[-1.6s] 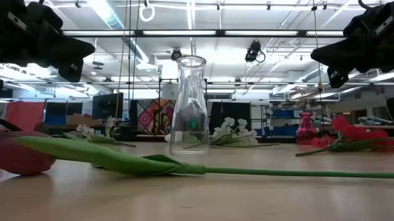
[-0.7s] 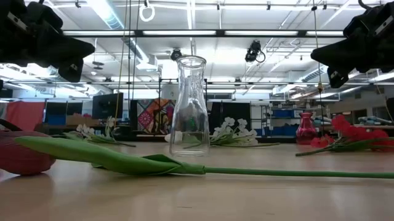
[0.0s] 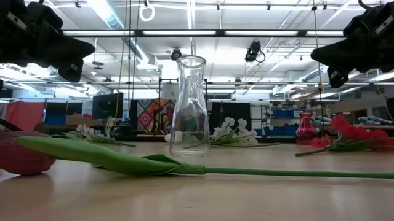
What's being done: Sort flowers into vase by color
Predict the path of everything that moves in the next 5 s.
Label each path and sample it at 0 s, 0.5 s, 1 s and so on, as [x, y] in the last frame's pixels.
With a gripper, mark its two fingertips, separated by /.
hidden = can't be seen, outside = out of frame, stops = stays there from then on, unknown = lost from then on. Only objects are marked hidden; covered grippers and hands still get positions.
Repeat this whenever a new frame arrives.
robot's left gripper: [93, 51]/[91, 49] [93, 51]/[91, 49] [95, 34]/[93, 32] [106, 52]/[106, 49] [114, 64]/[114, 61] [116, 25]/[116, 22] [117, 42]/[118, 33] [124, 56]/[127, 46] [131, 61]/[137, 49] [78, 111]/[91, 106] [66, 139]/[82, 136]
robot's right gripper: [313, 55]/[311, 58] [313, 55]/[311, 58] [313, 55]/[311, 58] [313, 21]/[313, 24] [316, 47]/[317, 50] [306, 62]/[306, 65] [272, 49]/[273, 53] [251, 60]/[253, 63] [244, 82]/[246, 85] [231, 99]/[243, 111] [243, 92]/[255, 104]

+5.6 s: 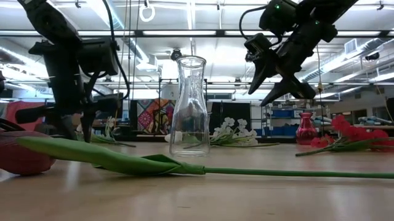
red tulip with green stem: [71, 141] [104, 115] [145, 60] [185, 1] [193, 2] [197, 8] [202, 32] [207, 61] [207, 70] stops
robot's left gripper: [73, 151]/[83, 150] [106, 129]/[107, 129] [171, 47]/[171, 46] outside outside outside outside [171, 14]/outside [161, 35]/[161, 21] [146, 63]/[148, 51] [105, 104]/[111, 99]
robot's right gripper: [250, 94]/[262, 105] [251, 90]/[262, 103] [242, 75]/[251, 90] [236, 57]/[244, 72] [240, 47]/[248, 62] [241, 45]/[249, 60] [247, 55]/[256, 69] [247, 59]/[257, 72] [304, 80]/[319, 88] [348, 99]/[369, 102] [302, 103]/[328, 112]

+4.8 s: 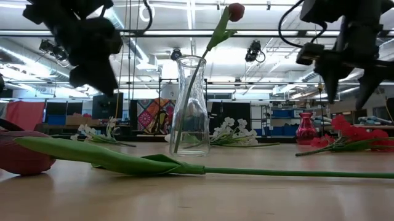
white flower bunch: [100, 135] [100, 135] [100, 135] [101, 135] [102, 135] [111, 117] [132, 72] [153, 28] [174, 2] [195, 3] [199, 54]
robot's left gripper: [112, 96]/[116, 88] [96, 112]/[108, 108] [94, 126]/[107, 123] [101, 143]/[114, 139] [99, 146]/[110, 145] [108, 140]/[109, 140] [159, 76]/[159, 75] [174, 14]/[174, 12] outside outside [201, 13]/[200, 1]
robot's right gripper: [331, 104]/[359, 109] [290, 112]/[317, 122] [282, 112]/[304, 121] [283, 108]/[301, 119] [284, 107]/[298, 119] [283, 108]/[296, 120] [278, 112]/[293, 122] [254, 92]/[267, 105] [246, 65]/[256, 79] [257, 52]/[267, 67] [267, 55]/[279, 73]

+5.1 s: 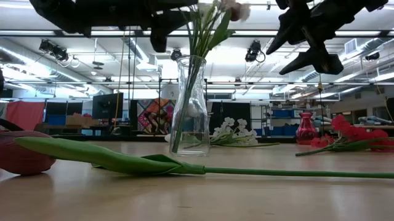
white flower bunch: [227, 134] [227, 134] [227, 134] [227, 134] [227, 134] [227, 134] [226, 135] [225, 136] [222, 125] [218, 71] [210, 10]
robot's left gripper: [197, 14]/outside [157, 6]/outside [134, 49]/[133, 34] [133, 77]/[136, 69] [150, 107]/[155, 101] [187, 128]/[193, 123] [211, 135]/[217, 131] [208, 146]/[212, 145] [202, 133]/[202, 133] [194, 72]/[194, 72] [206, 22]/[206, 22]
robot's right gripper: [268, 55]/[281, 74] [290, 77]/[308, 92] [288, 103]/[311, 114] [264, 120]/[282, 129] [256, 118]/[271, 125] [278, 114]/[292, 120] [296, 118]/[310, 123] [296, 118]/[311, 123] [296, 118]/[311, 123] [260, 92]/[272, 102] [230, 17]/[235, 31]

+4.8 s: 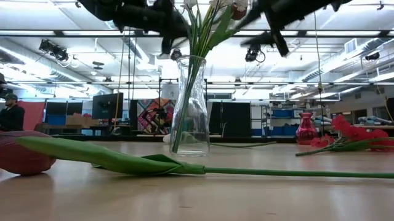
white flower bunch: [212, 15] [206, 1] [208, 1] [209, 1] [211, 1] [212, 1] [200, 1] [171, 1] [150, 1] [165, 1] [174, 4]
robot's left gripper: [200, 30]/[200, 30] [207, 20]/[207, 20] [207, 24]/[207, 16] [206, 26]/[208, 14] [209, 23]/[210, 15] [218, 14]/[218, 13] outside outside outside outside [176, 6]/[175, 6]
robot's right gripper: [234, 31]/[241, 45] [223, 8]/[227, 19] [221, 8]/[221, 8] [220, 1]/[220, 1] outside outside [234, 14]/[238, 21] [253, 17]/[259, 23] [253, 18]/[258, 25] [252, 15]/[258, 23] [255, 21]/[261, 28]

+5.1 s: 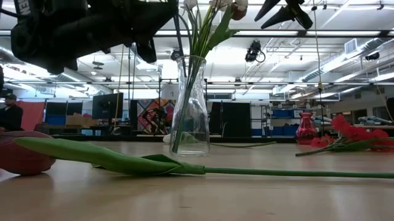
white flower bunch: [175, 5] [185, 55] [186, 65] stops
robot's left gripper: [176, 7]/[176, 7] [179, 16]/outside [171, 15]/outside [105, 49]/[96, 24] [86, 89]/[96, 74] [67, 111]/[87, 98] [72, 110]/[90, 98] [85, 109]/[92, 100] [58, 98]/[37, 80] [6, 90]/outside outside
robot's right gripper: [256, 22]/[262, 29] [260, 30]/[267, 38] [290, 57]/[300, 63] [311, 80]/[321, 87] [344, 98]/[356, 105] [322, 100]/[330, 106] [319, 111]/[327, 120] [337, 110]/[357, 119] [296, 60]/[306, 82] [235, 111]/[243, 119] [222, 164]/[226, 162]

